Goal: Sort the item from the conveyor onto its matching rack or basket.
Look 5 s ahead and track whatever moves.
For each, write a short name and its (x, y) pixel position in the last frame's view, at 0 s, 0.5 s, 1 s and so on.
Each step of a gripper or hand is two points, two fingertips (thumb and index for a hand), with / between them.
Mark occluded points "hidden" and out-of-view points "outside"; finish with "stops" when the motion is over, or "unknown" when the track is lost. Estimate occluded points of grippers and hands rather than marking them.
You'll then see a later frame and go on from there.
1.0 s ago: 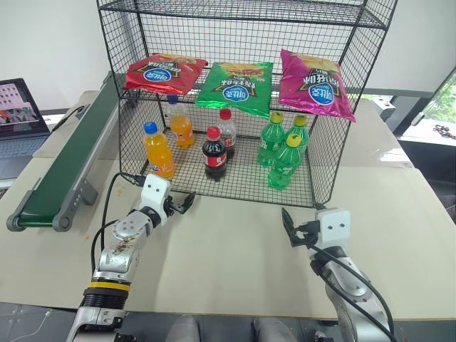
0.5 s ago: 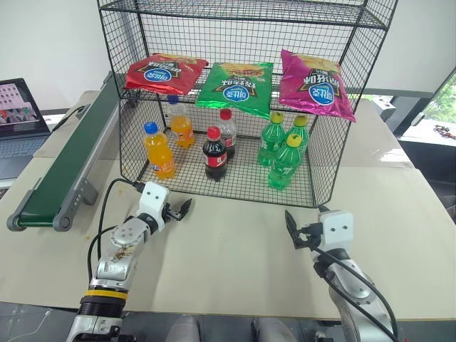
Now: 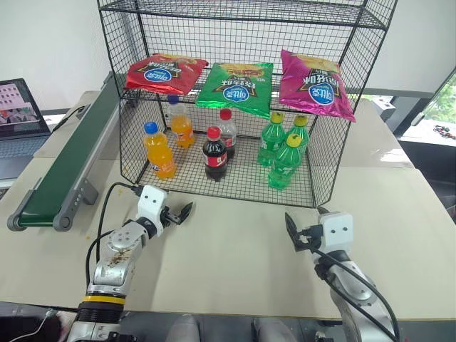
green chip bag: (237, 88) (237, 88) (100, 48) (91, 39) (106, 90) (94, 108) (82, 126) (67, 152) (52, 182) (37, 212) (33, 216)
left gripper: (168, 190)/(192, 202) (171, 189)/(195, 201) (170, 188)/(194, 200) (165, 186)/(190, 197) (159, 190)/(185, 201) (90, 206)/(110, 221) (20, 221)/(35, 242) (5, 216)/(19, 237) (6, 220)/(16, 237) (6, 223)/(14, 237) (5, 227)/(9, 232)
right gripper: (285, 212)/(318, 207) (284, 210)/(317, 204) (283, 209)/(316, 204) (279, 209)/(313, 204) (276, 209)/(309, 201) (243, 208)/(262, 181) (211, 207)/(215, 161) (201, 207)/(202, 155) (201, 207)/(201, 154) (201, 208)/(199, 153) (198, 202)/(199, 148)
human hand: outside (233, 87)/(240, 107) (63, 3)/(57, 18) (75, 33)/(86, 46) (93, 88)/(100, 105) outside outside outside outside outside outside

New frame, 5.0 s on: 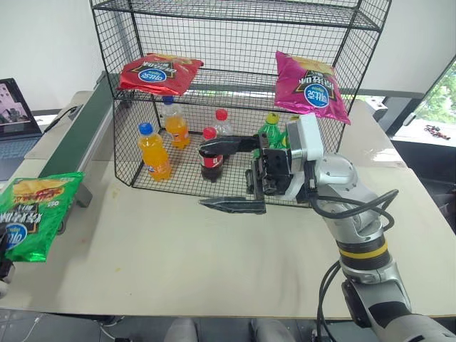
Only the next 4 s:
green chip bag: (33, 216) (125, 143) (249, 47) (236, 83) (235, 88) (236, 86) stops
left gripper: (5, 227)/(9, 232) (111, 113)/(115, 123) (216, 0)/(219, 1) (221, 59)/(221, 66) (218, 72)/(218, 80) (219, 75)/(220, 83) (223, 69)/(223, 84) (210, 54)/(214, 90) (184, 53)/(192, 95)
right gripper: (198, 202)/(199, 148) (233, 163)/(256, 131) (257, 140)/(296, 115) (260, 137)/(301, 114) (262, 135)/(303, 112) (264, 133)/(305, 111) (265, 134)/(306, 112) (262, 139)/(302, 116) (259, 144)/(299, 123)

